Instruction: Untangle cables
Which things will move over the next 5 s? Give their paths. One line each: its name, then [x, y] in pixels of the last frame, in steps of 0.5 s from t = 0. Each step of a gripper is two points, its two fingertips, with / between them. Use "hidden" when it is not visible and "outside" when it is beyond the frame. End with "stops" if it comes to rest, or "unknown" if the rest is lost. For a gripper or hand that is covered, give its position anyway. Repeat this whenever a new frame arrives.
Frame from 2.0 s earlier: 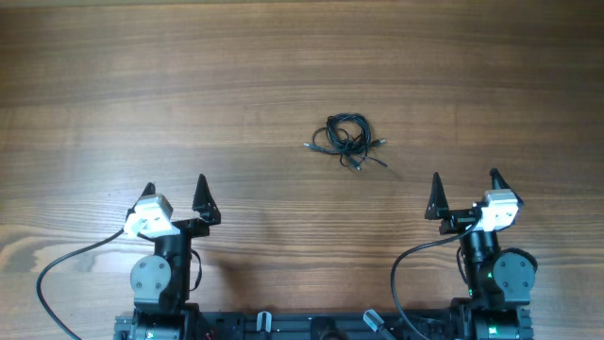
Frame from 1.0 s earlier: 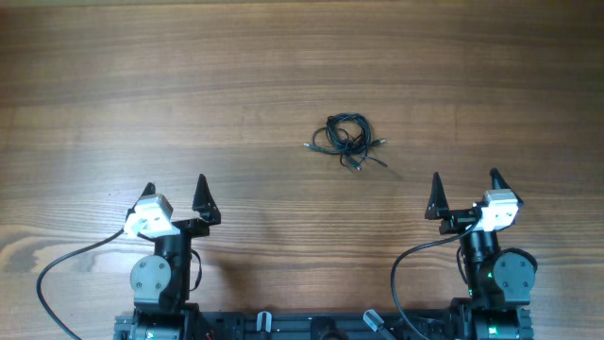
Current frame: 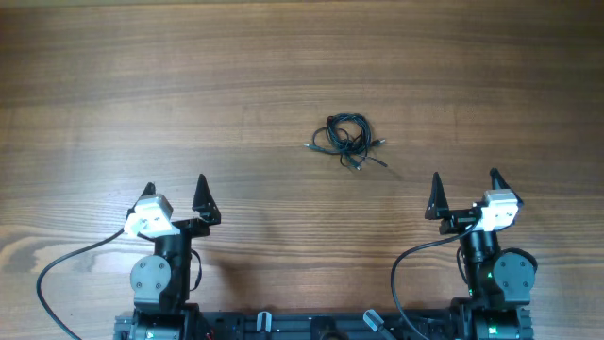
robot's left gripper: [153, 184]/[200, 176] [153, 184]/[200, 176] [153, 184]/[200, 176] [153, 184]/[200, 176] [153, 184]/[200, 176] [154, 184]/[201, 176] [161, 173]/[212, 175] [152, 148]/[209, 156] [167, 162]/[222, 172] [175, 174]/[227, 163] [188, 190]/[237, 174]

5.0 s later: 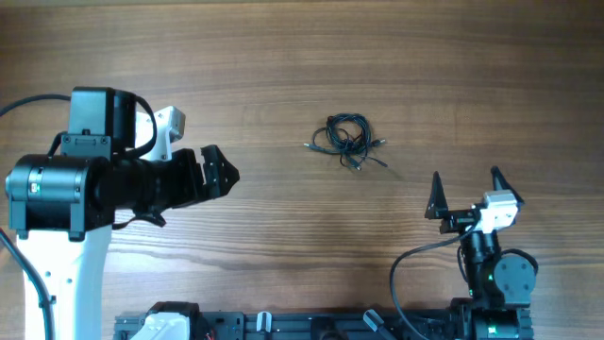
robot's left gripper: [188, 190]/[237, 174] [188, 191]/[237, 175] [189, 185]/[238, 169] [201, 167]/[246, 149] [268, 141]/[311, 129] [316, 127]/[348, 116] [321, 134]/[353, 120] [328, 142]/[355, 130] [330, 139]/[348, 131] [338, 135]/[339, 135] [341, 120]/[342, 120]
robot's right gripper: [435, 174]/[488, 168] [413, 208]/[448, 170] [460, 206]/[527, 178] [405, 151]/[435, 141] [408, 149]/[443, 151] [408, 153]/[443, 156] [408, 152]/[443, 156] [406, 148]/[441, 154] [406, 149]/[440, 155] [406, 147]/[441, 153] [411, 141]/[447, 150]

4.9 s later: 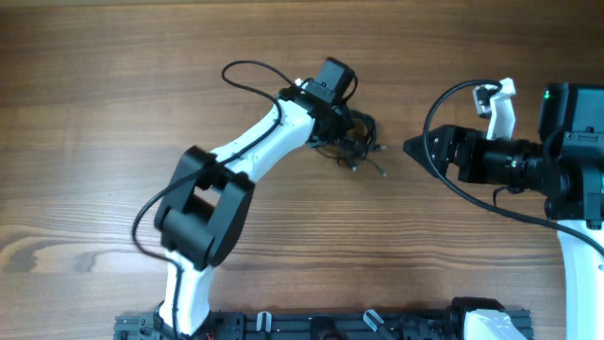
tangled black cable bundle: [353, 138] [369, 123] [382, 120] [370, 128] [345, 155] [332, 156] [324, 157] stops
robot's left gripper: [339, 129]/[339, 129] [347, 105]/[347, 105] [368, 112]/[368, 112] [370, 117]/[370, 117] [335, 122]/[338, 121] [311, 128]/[324, 122] [303, 136]/[321, 128] [308, 131]/[323, 124] [304, 133]/[326, 123] [295, 136]/[334, 120] [292, 136]/[333, 118]
robot's right gripper: [407, 145]/[442, 150] [413, 130]/[450, 146] [405, 127]/[425, 139] [384, 128]/[392, 131] [384, 132]/[385, 132] [372, 127]/[399, 138] [372, 122]/[406, 141] [386, 120]/[424, 140] stops

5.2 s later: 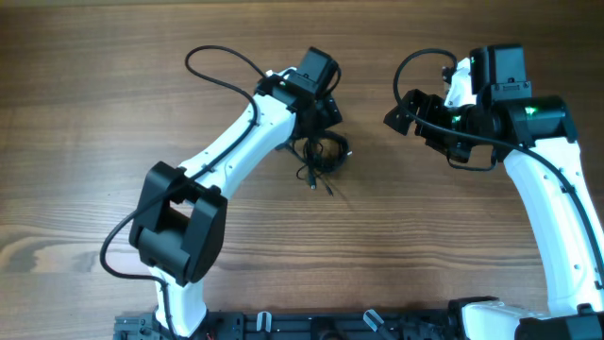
tangled black cable bundle: [324, 157] [324, 157] [323, 157] [325, 158] [333, 154] [344, 144] [366, 135] [376, 143] [373, 149] [362, 150] [353, 145]
robot's left gripper: [285, 134]/[325, 116] [286, 133]/[312, 121] [300, 129]/[311, 124] [304, 139]/[314, 135] [314, 143]/[317, 142] [326, 131]/[327, 131] [349, 125]/[349, 125] [361, 131]/[362, 130] [351, 136]/[351, 135] [332, 139]/[332, 138] [315, 140]/[315, 140]
robot's right gripper: [387, 119]/[425, 140] [387, 113]/[424, 137] [393, 109]/[429, 138] [392, 109]/[428, 137] [391, 112]/[427, 141] [388, 117]/[426, 143] [392, 122]/[419, 139] [394, 141]/[409, 150] [393, 145]/[394, 146] [386, 139]/[387, 139] [375, 135]/[375, 135]

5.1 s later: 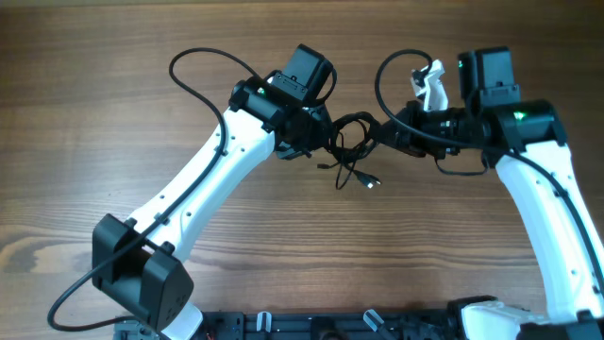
tangled black cable bundle: [351, 144] [342, 142] [322, 138] [355, 138] [359, 144] [351, 162] stops
robot's left gripper: [315, 140]/[315, 140] [276, 132]/[277, 132] [317, 122]/[317, 122] [360, 114]/[360, 114] [362, 119]/[362, 119] [375, 122]/[375, 122] [325, 137]/[334, 132] [309, 154]/[328, 146] [314, 146]/[335, 133] [323, 153]/[331, 148] [331, 147]/[331, 147]
robot's right gripper: [377, 135]/[377, 135] [436, 108]/[436, 108] [430, 121]/[435, 122] [391, 134]/[411, 141] [386, 131]/[425, 135] [394, 128]/[417, 128] [387, 127]/[422, 132] [381, 131]/[422, 141] [379, 127]/[420, 139] stops

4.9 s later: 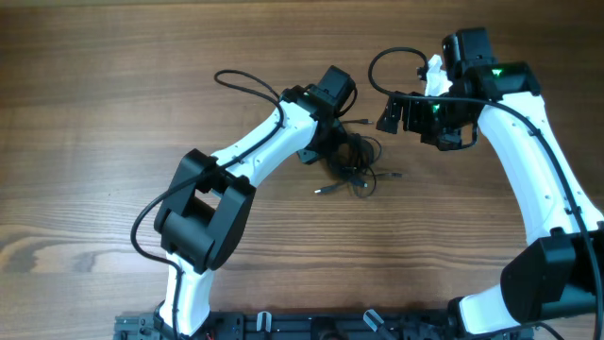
tangled black cable bundle: [352, 160] [344, 140] [340, 131] [335, 131] [323, 129] [310, 128] [319, 130] [327, 133] [348, 137] [373, 142] [322, 121]
robot's left gripper: [326, 150]/[326, 150] [343, 98]/[344, 98] [355, 106]/[355, 106] [343, 101]/[343, 101] [302, 101]/[302, 101] [302, 99]/[302, 99] [311, 99]/[311, 99] [317, 104]/[317, 104] [304, 117]/[304, 117] [230, 136]/[230, 136] [223, 143]/[246, 127]
robot's right gripper: [379, 126]/[420, 138] [368, 128]/[406, 139] [348, 137]/[373, 141] [368, 130]/[375, 131] [346, 119]/[366, 122] [334, 112]/[350, 115] [339, 116]/[357, 120] [343, 118]/[359, 120] [356, 129]/[356, 129] [360, 131]/[360, 131] [353, 90]/[353, 90]

